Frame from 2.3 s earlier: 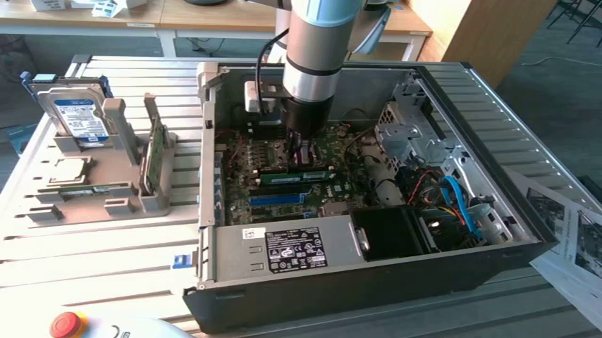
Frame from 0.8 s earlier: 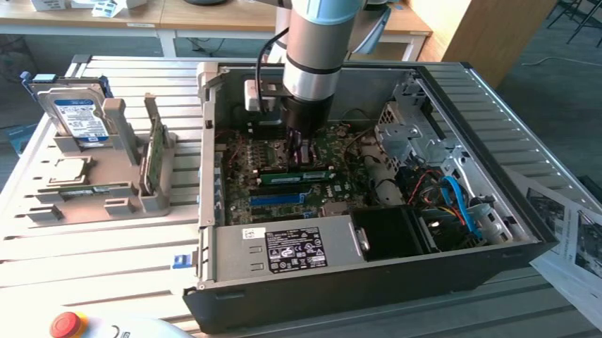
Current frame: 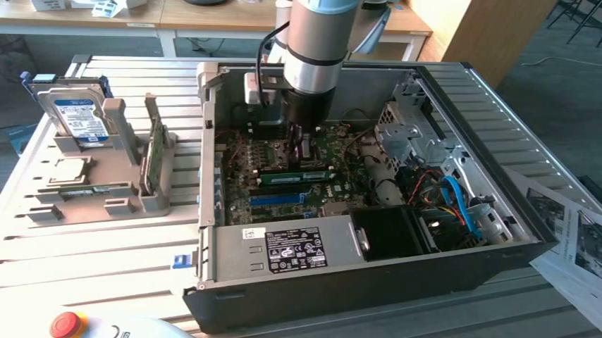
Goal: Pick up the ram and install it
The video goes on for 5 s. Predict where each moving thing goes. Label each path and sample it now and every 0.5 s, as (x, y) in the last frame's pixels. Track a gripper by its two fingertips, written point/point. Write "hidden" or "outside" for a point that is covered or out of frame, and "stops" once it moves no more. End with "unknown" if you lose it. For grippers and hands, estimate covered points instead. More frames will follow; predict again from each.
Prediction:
gripper: (292, 166)/(292, 166) (292, 162)/(292, 162) (293, 158)/(293, 158) (293, 152)/(293, 152) (294, 147)/(294, 147) (295, 140)/(295, 140) (296, 133)/(296, 133) (296, 127)/(296, 127) stops

